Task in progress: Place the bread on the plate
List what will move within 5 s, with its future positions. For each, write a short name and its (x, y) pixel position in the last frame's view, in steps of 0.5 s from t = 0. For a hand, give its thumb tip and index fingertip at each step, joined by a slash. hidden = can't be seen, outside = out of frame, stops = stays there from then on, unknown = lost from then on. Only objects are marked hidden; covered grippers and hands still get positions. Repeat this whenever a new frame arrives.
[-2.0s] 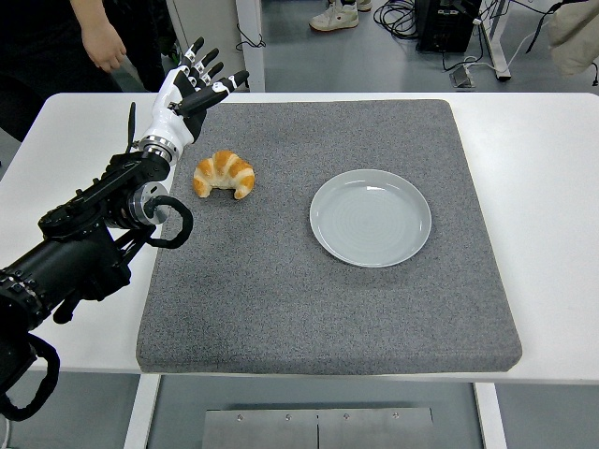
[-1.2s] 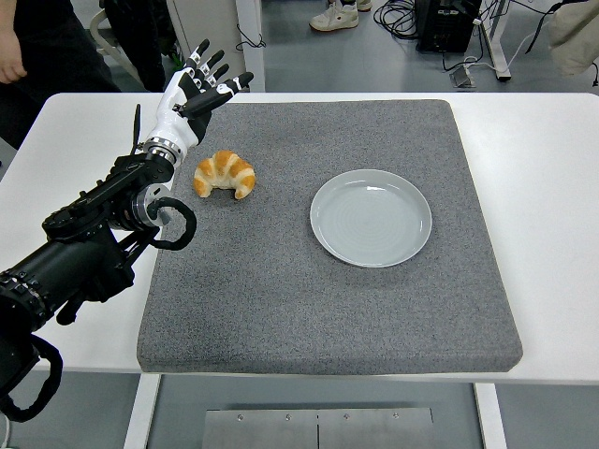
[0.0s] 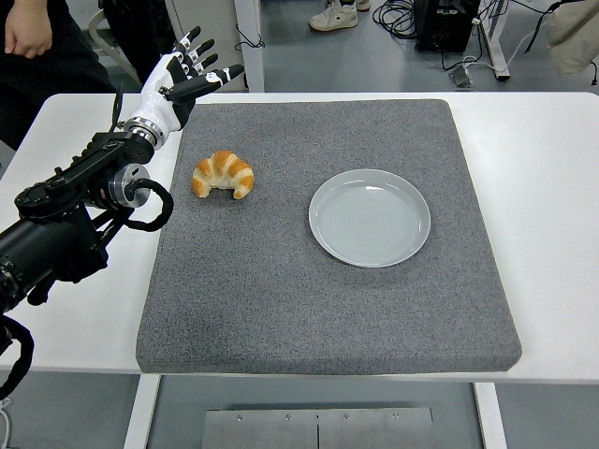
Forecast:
croissant bread: (224, 174) (224, 174) (224, 174) (224, 174) (224, 174) (224, 174) (226, 175) (227, 174) (224, 168) (219, 155) (212, 100)
right hand (five-fingered robot): (242, 67)/(199, 28) (253, 63)/(214, 12) (251, 80)/(229, 13) (230, 147)/(236, 65) (216, 178)/(233, 99) (223, 194)/(238, 118) (236, 193)/(249, 118) (235, 194)/(246, 127) (232, 185)/(243, 140) (228, 169)/(239, 140) (222, 116)/(233, 84)
hand (human) on the left: (7, 52)/(18, 54) (57, 69)/(56, 78) (30, 62)/(46, 69) (19, 45)/(27, 49) outside (25, 13)/(39, 19) (9, 8)/(20, 12) (1, 22)/(10, 32) (2, 13)/(9, 21) (3, 27)/(17, 36) (9, 35)/(22, 45)

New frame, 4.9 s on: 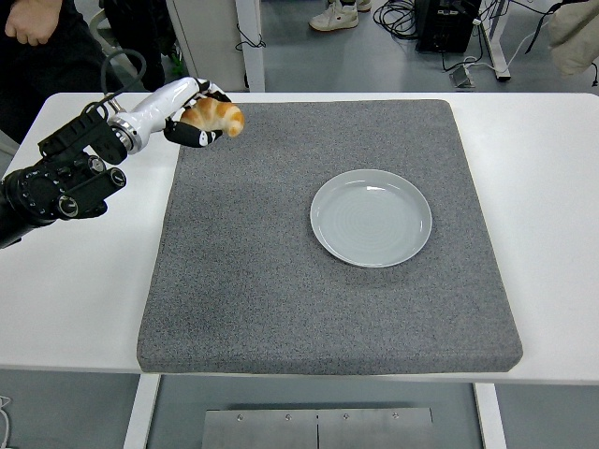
croissant bread: (212, 117) (235, 53) (343, 55) (368, 115) (359, 158) (368, 184) (369, 207) (367, 217) (368, 227) (371, 220) (365, 229)
right hand (five-fingered robot): (221, 133)/(231, 102) (244, 69)/(258, 35) (348, 74)/(368, 35) (372, 133)/(396, 102) (363, 174)/(387, 147) (371, 200)/(396, 175) (372, 223)/(398, 198) (369, 235)/(400, 199) (364, 245)/(402, 196) (370, 232)/(407, 173) (379, 218)/(411, 142)
hand (human) on the left: (9, 35)/(22, 42) (9, 40)/(23, 55) (19, 53)/(36, 65) (28, 58)/(51, 64) (31, 55)/(53, 59) (30, 49)/(50, 54) (29, 46)/(45, 55) (48, 41)/(51, 53) (62, 39)/(55, 47) (37, 44)/(50, 47) (64, 31)/(49, 46)

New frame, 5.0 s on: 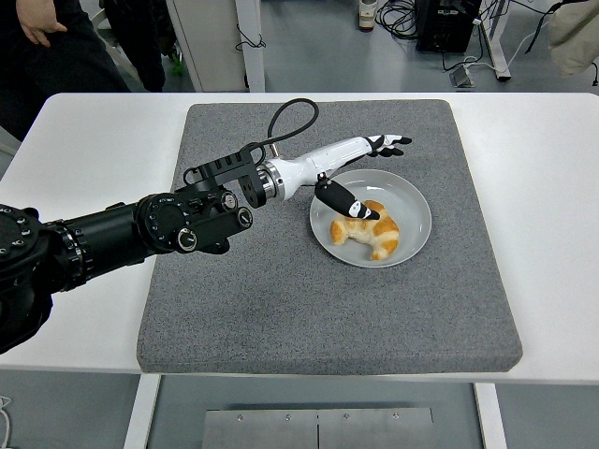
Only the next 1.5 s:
right hand (five-fingered robot): (379, 217)/(411, 140) (321, 107)/(317, 54) (266, 41)/(234, 0) (237, 46)/(193, 0)

